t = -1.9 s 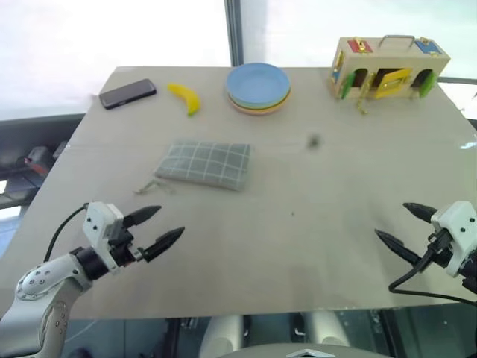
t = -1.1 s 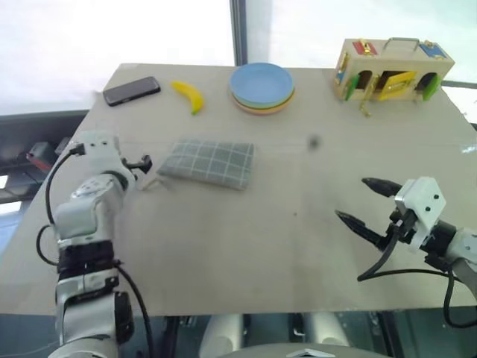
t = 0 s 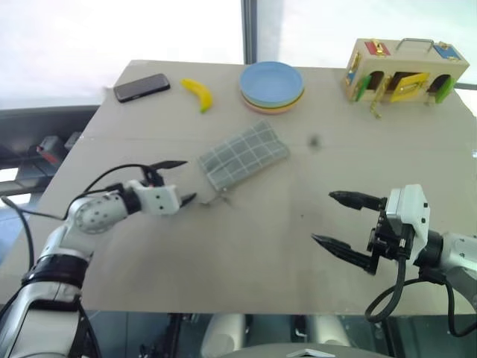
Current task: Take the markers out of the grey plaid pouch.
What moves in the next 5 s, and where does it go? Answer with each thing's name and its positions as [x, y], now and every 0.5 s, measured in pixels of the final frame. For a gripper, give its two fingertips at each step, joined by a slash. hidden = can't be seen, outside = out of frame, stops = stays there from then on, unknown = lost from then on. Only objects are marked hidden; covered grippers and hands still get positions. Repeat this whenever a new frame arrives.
grey plaid pouch: [244, 156] [247, 153] [284, 158] [292, 163] [294, 163] [297, 163] [297, 164] [290, 163] [289, 163] [287, 162] [288, 166]
left gripper: [188, 162]/[197, 194] [216, 167]/[215, 178] [250, 166]/[247, 173] [257, 166]/[254, 173] [259, 167]/[256, 174] [260, 168]/[258, 175] [261, 170]/[258, 177] [253, 174]/[251, 180] [254, 174]/[252, 180] [255, 175]/[253, 181] [255, 180]/[253, 186]
right gripper: [329, 194]/[311, 235] [333, 191]/[311, 230] [291, 175]/[275, 193] [275, 177]/[268, 184] [276, 178]/[270, 187] [276, 175]/[266, 192] [275, 176]/[274, 179] [341, 162]/[340, 165] [314, 168]/[313, 171] [288, 175]/[287, 178] [328, 167]/[327, 170]

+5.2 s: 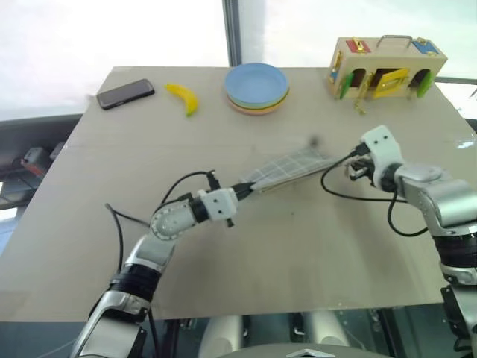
grey plaid pouch: [288, 169] [295, 169] [294, 175] [293, 179] [300, 176] [295, 178] [297, 181] [297, 186] [297, 187] [297, 184] [296, 174]
green highlighter: hidden hidden hidden hidden hidden hidden [301, 185] hidden hidden [311, 172] [331, 147]
left gripper: [256, 183]/[253, 189] [256, 177]/[255, 183] [257, 178]/[258, 182] [258, 181]/[261, 184] [261, 189]/[264, 192] [258, 177]/[261, 180] [259, 178]/[262, 181] [258, 183]/[260, 187] [259, 181]/[262, 185] [261, 176]/[263, 179] [257, 166]/[259, 169]
right gripper: [350, 163]/[350, 166] [348, 182]/[347, 185] [310, 176]/[309, 179] [281, 175]/[280, 179] [279, 183]/[277, 189] [279, 172]/[277, 180] [285, 172]/[280, 183] [283, 182]/[280, 190] [291, 176]/[286, 185] [303, 163]/[297, 174] [322, 138]/[317, 147]

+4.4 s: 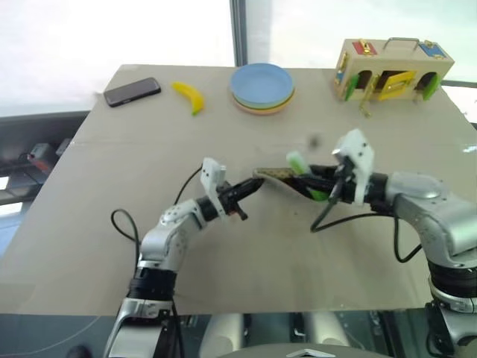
grey plaid pouch: [297, 186] [296, 176] [295, 165] [284, 154] [274, 155] [277, 157] [282, 171] [284, 186] [282, 184] [286, 181] [289, 177]
green highlighter: [307, 177] [327, 152] [346, 127] [381, 117] [374, 190] [371, 191] hidden hidden hidden hidden hidden
left gripper: [262, 177]/[264, 181] [258, 168]/[260, 171] [255, 158]/[256, 161] [243, 151]/[244, 154] [236, 156]/[237, 159] [239, 160]/[242, 163] [244, 173]/[247, 177] [246, 188]/[249, 192] [245, 184]/[248, 187] [248, 188]/[250, 191] [250, 191]/[252, 194]
right gripper: [299, 169]/[293, 180] [318, 143]/[313, 152] [337, 118]/[333, 125] [370, 108]/[368, 113] [362, 170]/[359, 176] [318, 156]/[315, 161] [271, 170]/[270, 176] [272, 186]/[271, 193] [267, 181]/[266, 186] [274, 180]/[273, 186] [282, 179]/[279, 185]

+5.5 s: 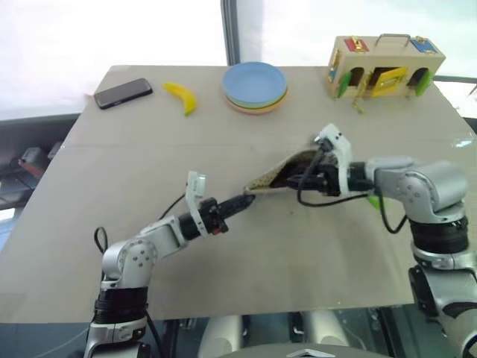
grey plaid pouch: [291, 173] [285, 177] [280, 181] [282, 186] [287, 190] [288, 189] [287, 193] [280, 169] [249, 150] [223, 148] [220, 153]
black marker with red cap: hidden hidden hidden hidden hidden hidden [275, 163] [426, 163] [405, 188] [388, 202] [382, 196]
left gripper: [253, 194]/[255, 197] [248, 194]/[251, 197] [244, 193]/[246, 198] [247, 196]/[249, 200] [251, 198]/[253, 203] [250, 193]/[253, 197] [256, 191]/[258, 195] [241, 173]/[243, 176] [203, 142]/[207, 147] [192, 158]/[196, 175] [177, 188]/[192, 205]
right gripper: [288, 177]/[285, 183] [277, 182]/[276, 188] [266, 186]/[266, 194] [270, 190]/[271, 197] [276, 193]/[277, 199] [282, 187]/[282, 193] [277, 158]/[272, 167] [423, 152]/[420, 159] [396, 181]/[391, 187] [374, 185]/[351, 199] [364, 216]/[341, 242]

